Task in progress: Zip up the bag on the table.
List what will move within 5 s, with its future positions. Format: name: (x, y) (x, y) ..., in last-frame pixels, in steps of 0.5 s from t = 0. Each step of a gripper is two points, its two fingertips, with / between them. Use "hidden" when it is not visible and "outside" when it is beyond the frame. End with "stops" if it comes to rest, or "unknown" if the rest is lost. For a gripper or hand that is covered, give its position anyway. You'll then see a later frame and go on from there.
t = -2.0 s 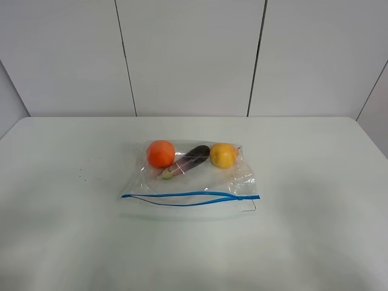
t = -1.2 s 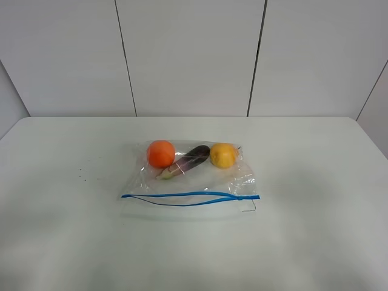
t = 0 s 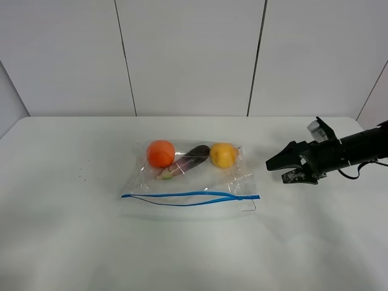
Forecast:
clear zip bag with blue zipper: (192, 173) (192, 173) (192, 173) (192, 173) (192, 173) (192, 172) (191, 171) (191, 171) (191, 171) (192, 170) (193, 162)
right gripper: (267, 165)/(283, 179) (247, 171)/(260, 184) (235, 175)/(247, 187) (235, 176)/(247, 188) (237, 178)/(246, 188) (239, 180)/(245, 188) (241, 182)/(245, 187) (241, 183)/(244, 187) (242, 184)/(245, 188) (242, 183)/(245, 187) (244, 170)/(246, 174)

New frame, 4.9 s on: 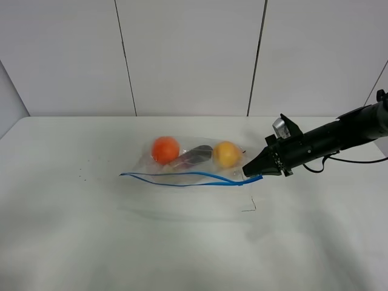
clear zip bag with blue zipper: (193, 162) (194, 159) (195, 156) (195, 154) (195, 152) stops
orange fruit: (166, 150) (168, 149) (171, 148) (172, 148) stops
left gripper: outside outside outside (140, 82)/(122, 103) (206, 124)/(192, 154) (223, 133)/(221, 166) (231, 140)/(228, 171) (237, 141)/(235, 170) (239, 146)/(237, 169) (237, 149)/(236, 167) (238, 158)/(238, 161)
right gripper: (244, 171)/(246, 175) (244, 166)/(247, 170) (245, 161)/(247, 165) (245, 157)/(247, 161) (243, 152)/(246, 157) stops

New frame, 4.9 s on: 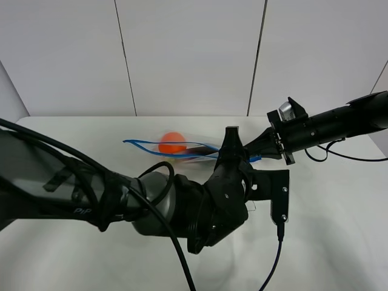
left gripper: (238, 158)/(238, 161) (238, 158)/(238, 161) (236, 158)/(236, 161) (236, 158)/(236, 161) (236, 156)/(236, 160) (223, 152)/(223, 156) (201, 148)/(201, 151) (169, 144)/(169, 147) (146, 140)/(146, 144) (133, 138)/(133, 142) (124, 145)/(124, 153)
right gripper: (242, 150)/(245, 155) (242, 150)/(245, 155) (242, 150)/(245, 155) (242, 151)/(245, 155) (242, 150)/(244, 155) (242, 150)/(244, 154) (243, 151)/(245, 156) (243, 154)/(246, 159) (242, 154)/(245, 158) (241, 152)/(243, 156) (245, 158)/(248, 162)

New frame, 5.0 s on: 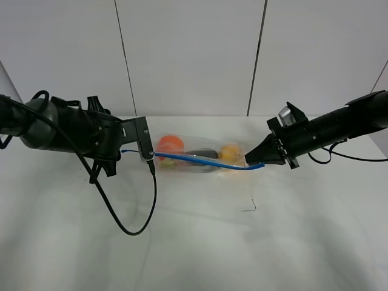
left gripper: (123, 145)/(123, 154) (121, 143)/(122, 159) (117, 141)/(115, 158) (80, 132)/(76, 155) (25, 124)/(25, 153) (3, 137)/(15, 167) (6, 189)/(3, 202) outside outside outside outside

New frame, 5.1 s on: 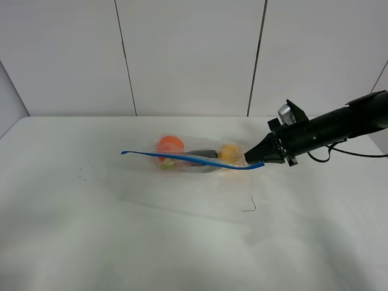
clear zip bag with blue zipper: (194, 155) (194, 155) (194, 157) (196, 164) (196, 175) (196, 181) stops
orange fruit: (170, 149) (170, 149) (170, 149) (169, 151) (168, 154) stops
purple eggplant: (192, 159) (192, 159) (192, 160) (191, 162) (190, 166) stops
yellow pear: (231, 156) (231, 156) (231, 157) (233, 161) (234, 165) stops
right gripper: (245, 158)/(247, 162) (245, 157)/(247, 162) (241, 153)/(251, 164) (243, 150)/(261, 165) (259, 153)/(285, 161) (304, 148)/(327, 145) (343, 148)/(357, 147) (366, 154)/(373, 161) outside outside outside

